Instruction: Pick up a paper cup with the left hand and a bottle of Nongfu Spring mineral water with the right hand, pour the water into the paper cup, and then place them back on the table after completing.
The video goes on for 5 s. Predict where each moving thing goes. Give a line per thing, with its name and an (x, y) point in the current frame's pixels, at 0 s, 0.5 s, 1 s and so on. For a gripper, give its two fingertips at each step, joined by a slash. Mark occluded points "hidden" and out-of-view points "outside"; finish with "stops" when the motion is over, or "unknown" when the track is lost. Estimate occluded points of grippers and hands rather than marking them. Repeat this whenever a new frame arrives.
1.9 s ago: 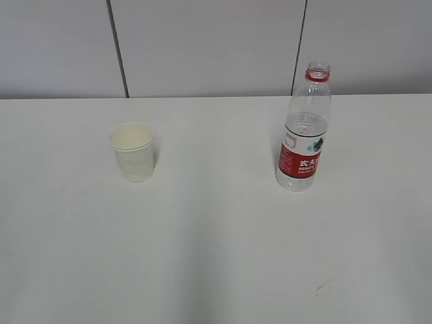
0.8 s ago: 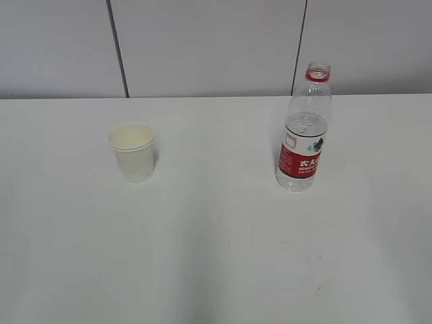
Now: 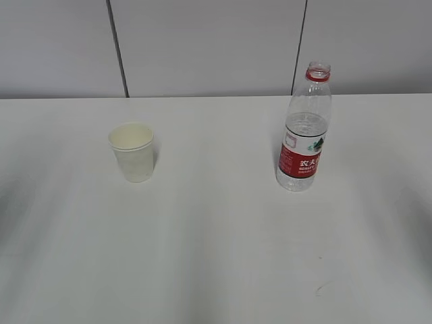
robot's left gripper: outside outside/(8, 123) (38, 149)/(53, 153) (60, 175)/(91, 186) (93, 165)/(121, 178) (131, 148)/(157, 158) (134, 151)/(153, 158) stops
robot's right gripper: outside outside outside outside outside outside outside outside (365, 127)/(405, 119) (327, 145)/(360, 136) (319, 156)/(350, 147)

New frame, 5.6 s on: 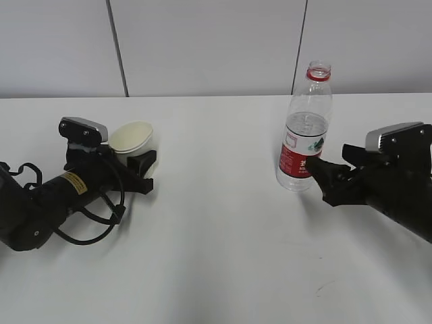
white paper cup: (134, 151) (134, 151) (134, 151) (134, 151) (134, 151) (134, 151) (134, 151) (159, 163) (184, 174) (203, 182) (214, 182)
clear water bottle with red label: (304, 130) (304, 130) (299, 129) (299, 129) (298, 128) (298, 126) (298, 126) (298, 122) (298, 118) (298, 115) (299, 113)
robot's left gripper: (135, 151)/(151, 157) (135, 151)/(151, 157) (135, 151)/(151, 157) (135, 151)/(151, 157) (135, 151)/(151, 157) (135, 151)/(151, 157) (136, 151)/(151, 157) (148, 156)/(162, 164) (184, 174)/(197, 184) (205, 176)/(218, 188) (218, 181)/(231, 194)
robot's right gripper: (311, 162)/(341, 152) (294, 147)/(323, 135) (295, 150)/(319, 141) (294, 149)/(323, 140) (291, 139)/(322, 130) (282, 132)/(311, 123) (279, 129)/(302, 121) (283, 128)/(298, 122) (285, 131)/(300, 119) (286, 121)/(299, 105) (288, 119)/(297, 100)

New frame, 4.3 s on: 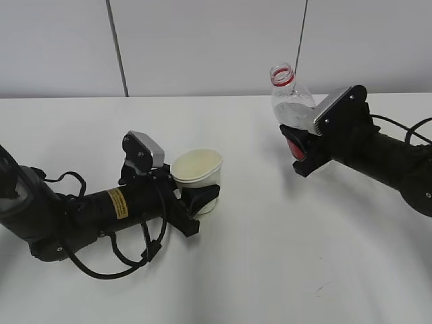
white paper cup: (198, 181) (210, 182) (215, 177) (226, 172) (233, 170) (233, 170) (233, 171) stops
clear water bottle with red label: (298, 116) (299, 114) (299, 111) (298, 110) (297, 109) (296, 106) (296, 104) stops
robot's left gripper: (202, 179)/(214, 191) (212, 179)/(225, 192) (217, 179)/(230, 191) (229, 165)/(242, 177) (236, 169)/(249, 181) (236, 169)/(249, 181) (237, 169)/(250, 182) stops
robot's right gripper: (286, 127)/(300, 113) (287, 118)/(298, 100) (287, 115)/(296, 96) (287, 111)/(295, 92) (287, 111)/(293, 92) (288, 108)/(293, 88) (290, 105)/(293, 85) stops

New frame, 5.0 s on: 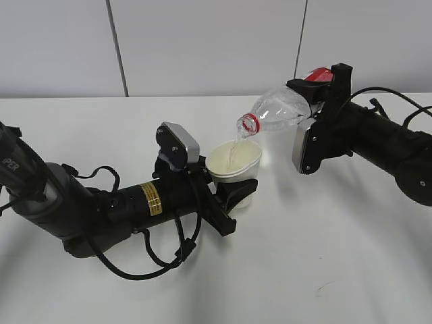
white paper cup: (234, 173) (234, 174) (234, 174) (234, 174) (234, 174) (233, 172) (230, 170) (200, 152) (147, 134) (127, 136) (112, 139)
clear water bottle with red label: (295, 102) (295, 102) (295, 102) (296, 103) (299, 107) (304, 109) (306, 104) (308, 109) (308, 111) stops
robot's left gripper: (238, 172)/(252, 185) (238, 172)/(251, 185) (238, 172)/(251, 186) (238, 172)/(251, 186) (238, 172)/(251, 186) (236, 170)/(249, 182) (234, 168)/(248, 180) (205, 150)/(219, 160) (151, 134)/(165, 140) (117, 132)/(132, 137) (116, 139)/(131, 144)
robot's right gripper: (291, 102)/(294, 84) (291, 102)/(294, 84) (291, 102)/(294, 84) (290, 102)/(294, 83) (290, 103)/(295, 83) (290, 111)/(302, 94) (292, 110)/(308, 100) (293, 113)/(309, 106) (293, 113)/(309, 107) stops

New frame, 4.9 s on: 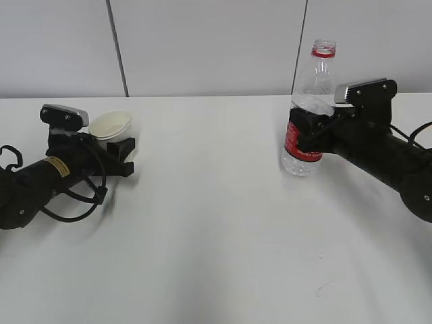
clear water bottle with red label: (311, 111) (311, 111) (312, 111) (315, 110) (319, 108) (320, 110) (318, 114) stops
robot's left gripper: (116, 140)/(131, 144) (115, 139)/(130, 144) (108, 137)/(134, 144) (101, 142)/(129, 149) (94, 148)/(122, 154) (88, 149)/(116, 155) (85, 145)/(114, 152) (85, 146)/(114, 152) (85, 146)/(114, 152) (87, 143)/(115, 150) (78, 136)/(108, 144)
robot's right gripper: (295, 114)/(311, 109) (295, 114)/(311, 109) (297, 113)/(313, 109) (299, 112)/(315, 108) (305, 109)/(322, 106) (303, 115)/(319, 111) (305, 117)/(322, 114) (296, 123)/(325, 117) (298, 132)/(331, 124) (313, 144)/(348, 137) (334, 140)/(371, 134)

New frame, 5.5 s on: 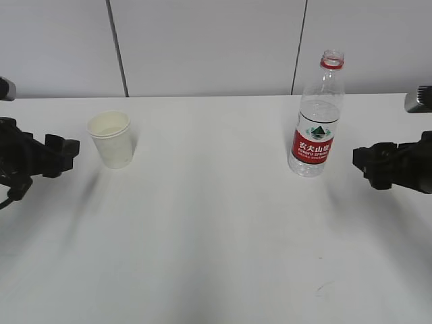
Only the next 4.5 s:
robot's left gripper: (40, 140)/(72, 146) outside/(27, 171) outside outside outside outside outside stops
robot's right gripper: (357, 155)/(395, 151) (399, 177)/outside (431, 207)/outside outside outside outside outside outside outside outside

